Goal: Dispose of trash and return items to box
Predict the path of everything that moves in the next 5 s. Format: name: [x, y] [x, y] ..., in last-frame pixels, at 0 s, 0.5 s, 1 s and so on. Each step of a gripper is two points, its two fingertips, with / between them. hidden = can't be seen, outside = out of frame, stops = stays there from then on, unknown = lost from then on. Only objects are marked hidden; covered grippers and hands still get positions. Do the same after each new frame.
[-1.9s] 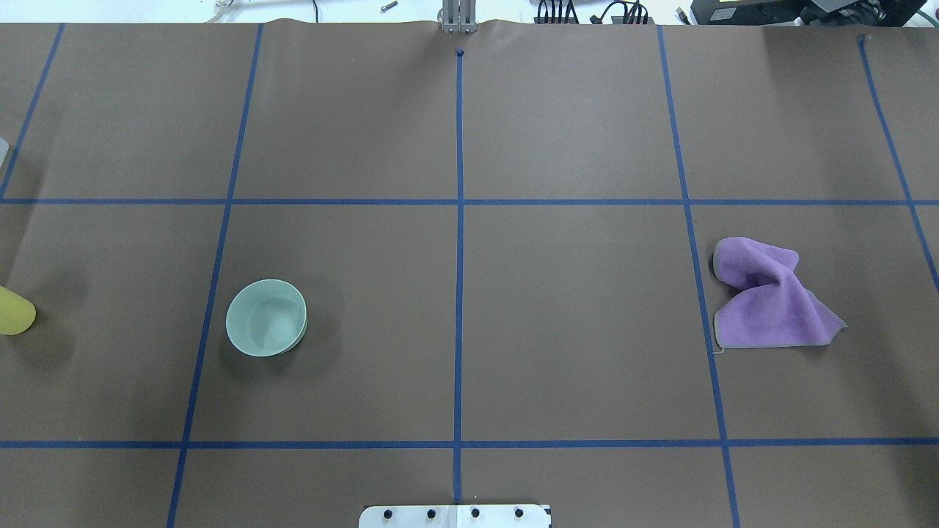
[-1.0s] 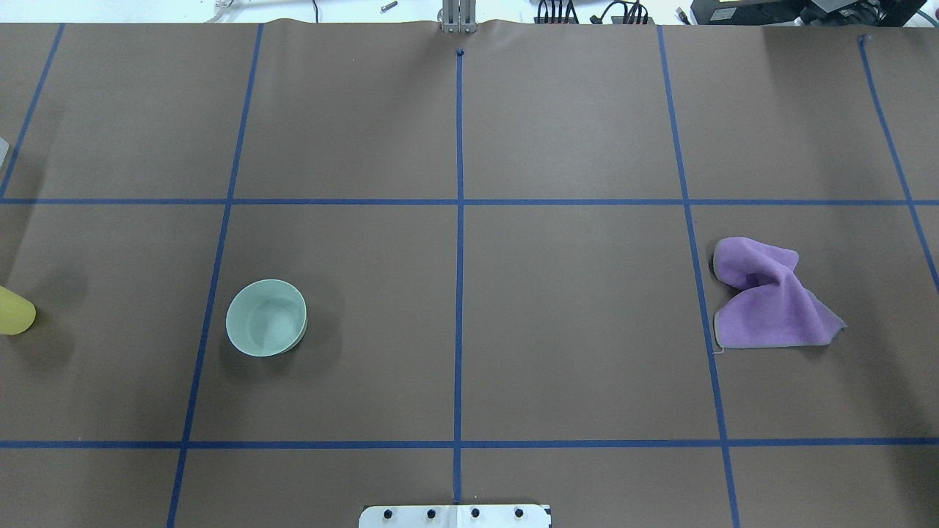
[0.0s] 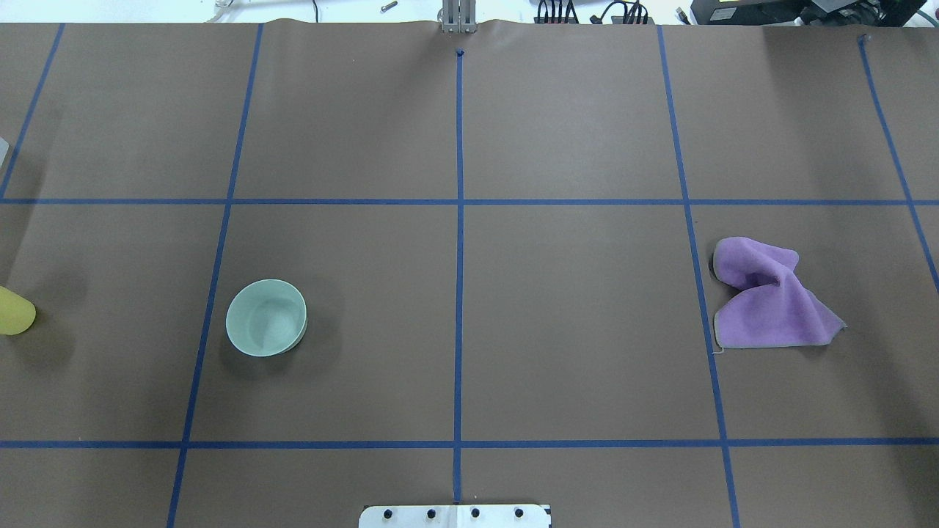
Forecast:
purple cloth: [772, 298] [772, 298] [772, 298] [772, 298] [771, 298] [771, 298] [802, 276] [888, 227] hidden hidden hidden
robot's left gripper: outside outside outside outside outside outside outside [82, 207]/[139, 190] [166, 222]/[224, 203] [189, 234]/[247, 218] [219, 280]/[276, 269]
robot's right gripper: outside outside outside [799, 255]/[850, 250] [751, 265]/[798, 264] [762, 286]/[785, 286] [807, 259]/[808, 259] outside outside outside outside

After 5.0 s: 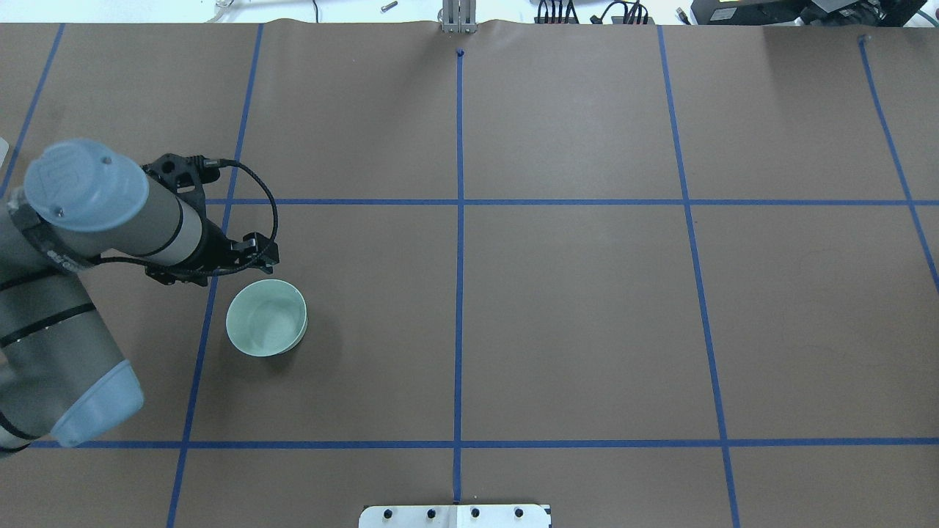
pale green bowl: [266, 318] [266, 318] [266, 318] [283, 340] [258, 284] [81, 180] hidden hidden hidden hidden hidden
robot's left gripper: [220, 286]/[277, 275] [211, 325]/[265, 317] [236, 345]/[281, 339] [260, 350]/[264, 349] [242, 311]/[242, 311] [43, 200]/[44, 200] outside outside outside outside outside
robot's right gripper: outside outside outside outside outside [917, 182]/outside [888, 190]/outside [881, 195]/[936, 194] [879, 195]/[934, 194] [876, 197]/[931, 195] [872, 200]/[926, 198]

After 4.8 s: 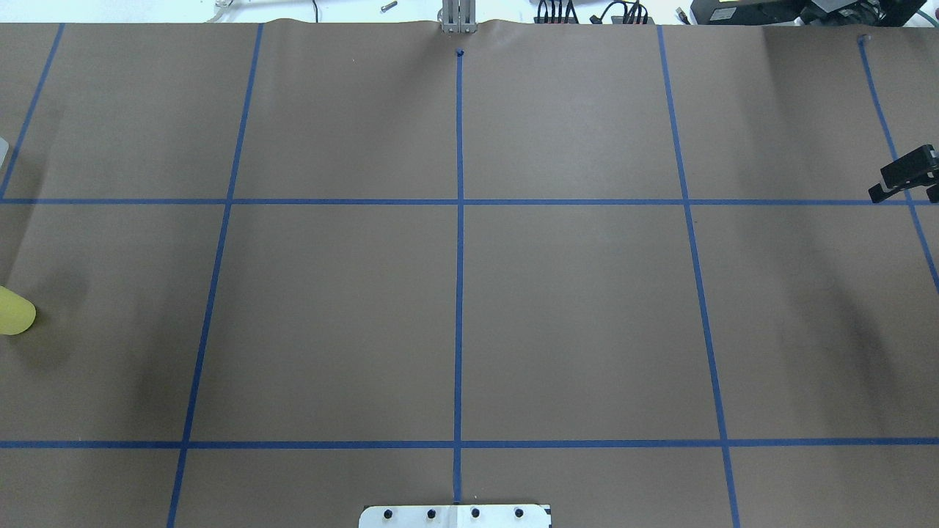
yellow cup: [6, 309] [6, 309] [6, 309] [6, 309] [6, 309] [7, 303] [11, 294] [13, 289] hidden hidden hidden
robot's left gripper: outside outside outside outside outside/[2, 308] outside [4, 313]/[5, 313] outside outside outside outside
robot's right gripper: [874, 198]/[929, 196] [869, 202]/[923, 201] [865, 205]/[919, 203] [863, 207]/[916, 205] stops

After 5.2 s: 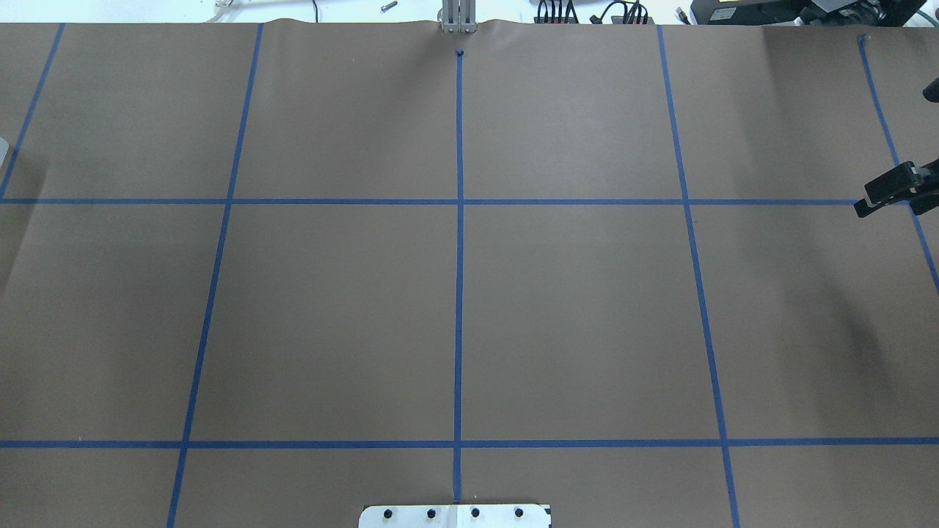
robot's left gripper: outside outside outside outside outside outside outside outside outside outside/[10, 181] outside/[10, 182]
robot's right gripper: [860, 212]/[913, 209] [860, 212]/[913, 209] [857, 211]/[910, 209] [855, 213]/[907, 211] [853, 213]/[905, 211] [838, 217]/[889, 218] [838, 222]/[889, 223] [863, 229]/[914, 229] [893, 207]/outside [918, 198]/outside [918, 193]/outside

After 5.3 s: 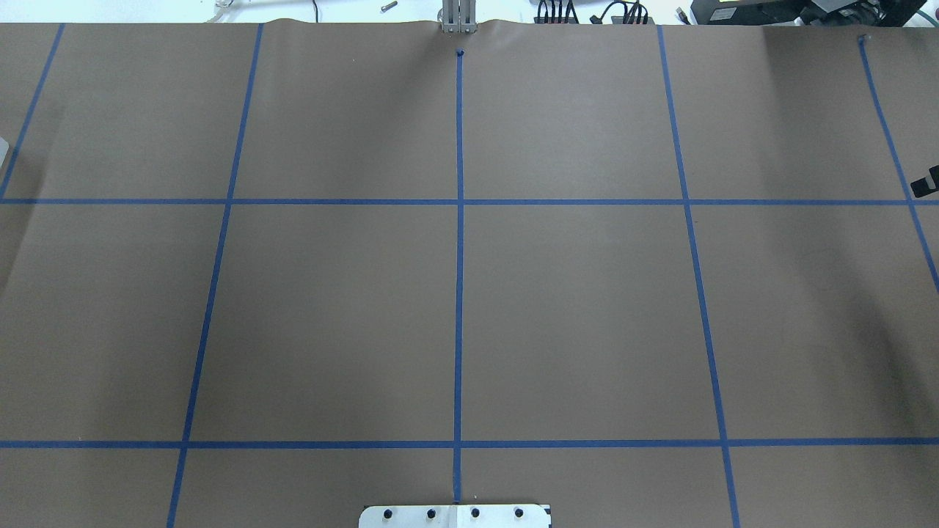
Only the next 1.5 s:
robot's left gripper: outside/[5, 190] outside outside outside

